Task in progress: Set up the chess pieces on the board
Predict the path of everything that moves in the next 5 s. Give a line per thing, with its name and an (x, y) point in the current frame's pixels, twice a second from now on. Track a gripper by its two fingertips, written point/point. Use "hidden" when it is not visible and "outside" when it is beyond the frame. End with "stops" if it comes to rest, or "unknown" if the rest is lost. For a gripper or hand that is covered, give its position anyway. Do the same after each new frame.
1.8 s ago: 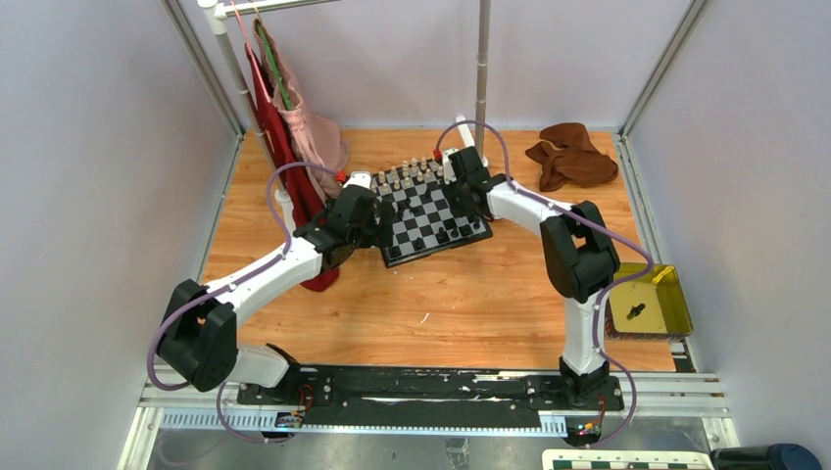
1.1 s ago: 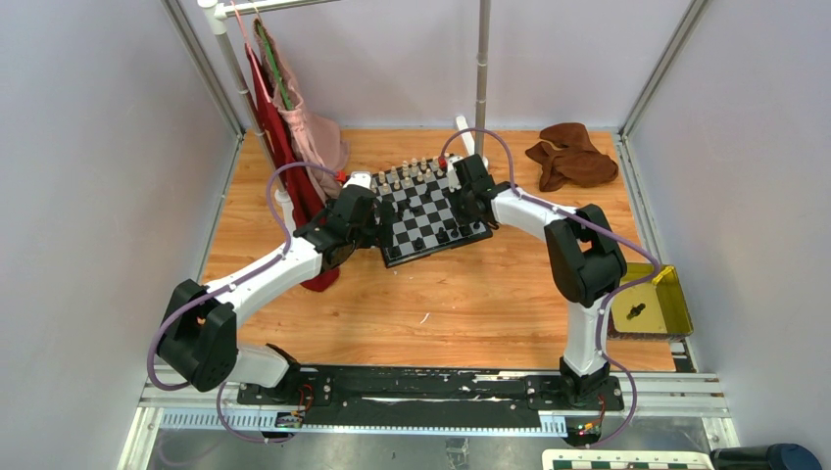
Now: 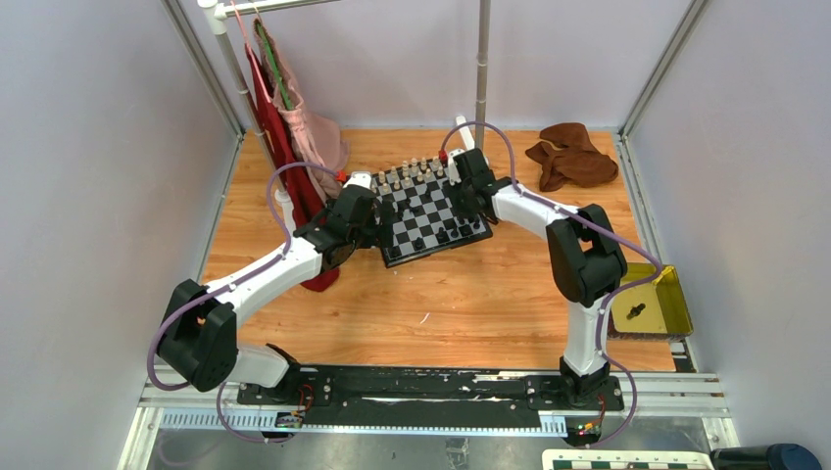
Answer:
robot's left gripper: (351, 231)/(388, 232) (352, 232)/(388, 232) (350, 231)/(387, 231) (350, 229)/(388, 229) (352, 228)/(389, 228) (352, 228)/(389, 228) (352, 230)/(389, 230) (351, 236)/(388, 236) (359, 225)/(395, 221) (388, 207)/(420, 194) (401, 211)/(424, 191)
robot's right gripper: (456, 212)/(461, 210) (436, 196)/(441, 193) (422, 202)/(425, 198) (419, 207)/(422, 203) (417, 211)/(420, 207) (412, 212)/(415, 209) (412, 212)/(412, 211) (411, 210)/(411, 210) (418, 220)/(418, 220) (416, 203)/(416, 203) (420, 198)/(420, 198)

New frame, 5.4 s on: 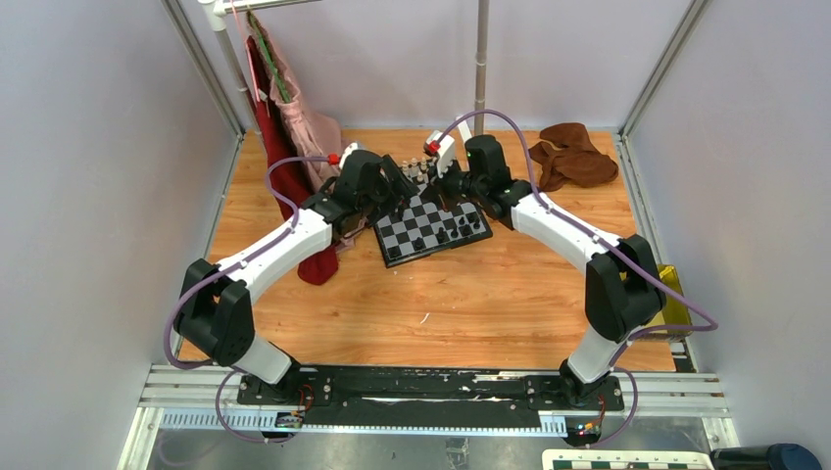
pink garment: (308, 131) (305, 127) (302, 126) (297, 123) stops
red garment: (290, 175) (285, 177) (287, 177) (280, 181) stops
robot's left gripper: (392, 206)/(416, 188) (361, 214)/(390, 197) (366, 219)/(391, 200) (355, 235)/(375, 213) (357, 238)/(368, 221) (362, 237)/(370, 223) stops
robot's right gripper: (419, 197)/(419, 197) (416, 199)/(416, 199) (414, 196)/(414, 196) (413, 194)/(413, 194) (412, 191)/(412, 191) (413, 187)/(413, 187) (414, 185)/(414, 185) (415, 182)/(415, 182) (418, 180)/(418, 180) stops

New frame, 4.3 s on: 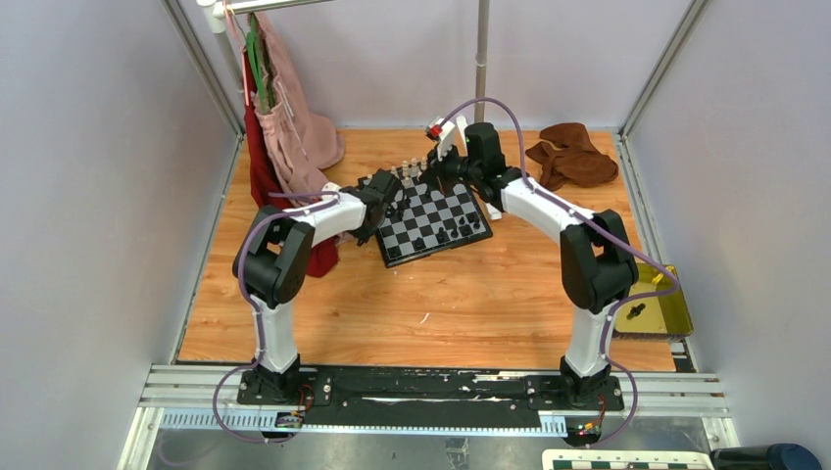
robot's left gripper: (361, 232)/(368, 219) (359, 233)/(366, 221) (360, 230)/(364, 223) (360, 231)/(363, 226) (355, 237)/(358, 232) (353, 225)/(357, 221) (371, 217)/(376, 215) (396, 213)/(401, 212) (405, 215)/(409, 215) stops
robot's right gripper: (419, 179)/(419, 179) (420, 180)/(420, 180) (423, 181)/(423, 181) (424, 181)/(424, 181) (425, 187)/(425, 187) (428, 183)/(428, 183) (433, 190)/(433, 190) (430, 195)/(430, 195) (422, 201)/(422, 201) stops

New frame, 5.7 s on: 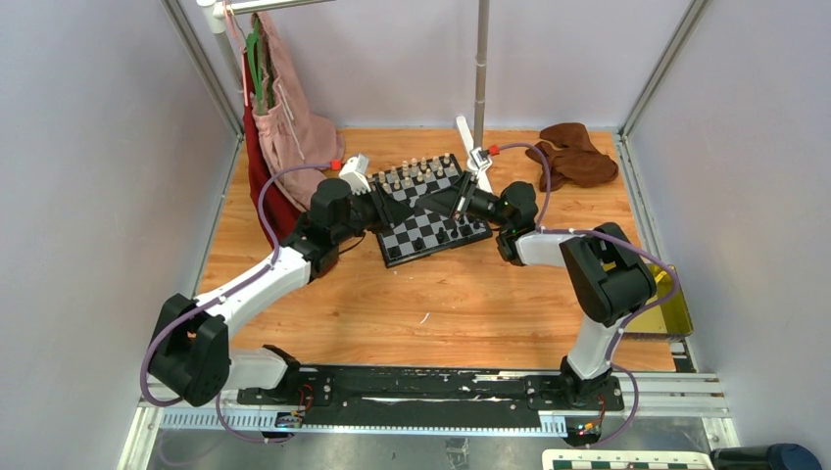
robot's left gripper: (410, 211)/(414, 210) (411, 210)/(415, 209) (410, 209)/(413, 208) (409, 208)/(412, 208) (405, 208)/(413, 207) (395, 207)/(411, 203) (399, 210)/(412, 207) (387, 210)/(401, 207) (374, 217)/(388, 213) stops
robot's right gripper: (415, 202)/(416, 203) (414, 204)/(415, 204) (412, 206)/(412, 206) (412, 205)/(412, 205) (411, 204)/(411, 204) (410, 200)/(410, 200) (405, 197)/(405, 197) (409, 189)/(410, 189) (430, 202)/(430, 202) (449, 216)/(449, 216) (452, 216)/(452, 216)

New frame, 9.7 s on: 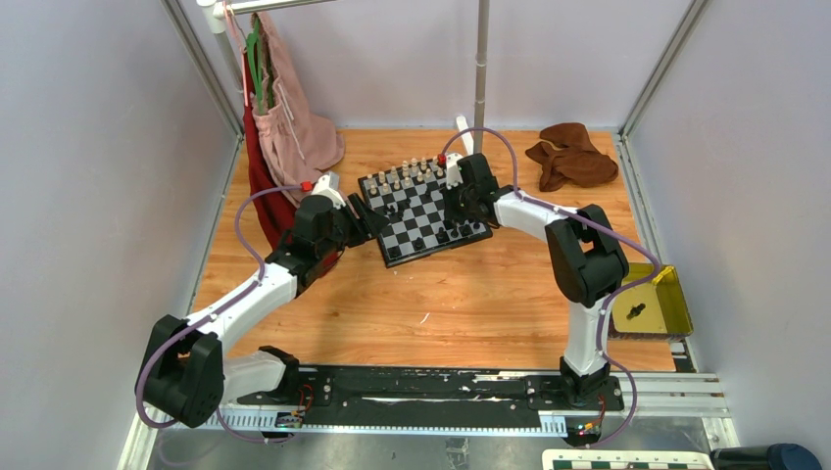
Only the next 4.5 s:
robot's right gripper: (445, 216)/(446, 216) (448, 218)/(448, 218) (447, 220)/(448, 220) (446, 223)/(449, 221) (444, 219)/(449, 216) (438, 201)/(443, 198) (423, 188)/(432, 183) (419, 189)/(428, 184) (420, 194)/(427, 190) (424, 191)/(424, 191)

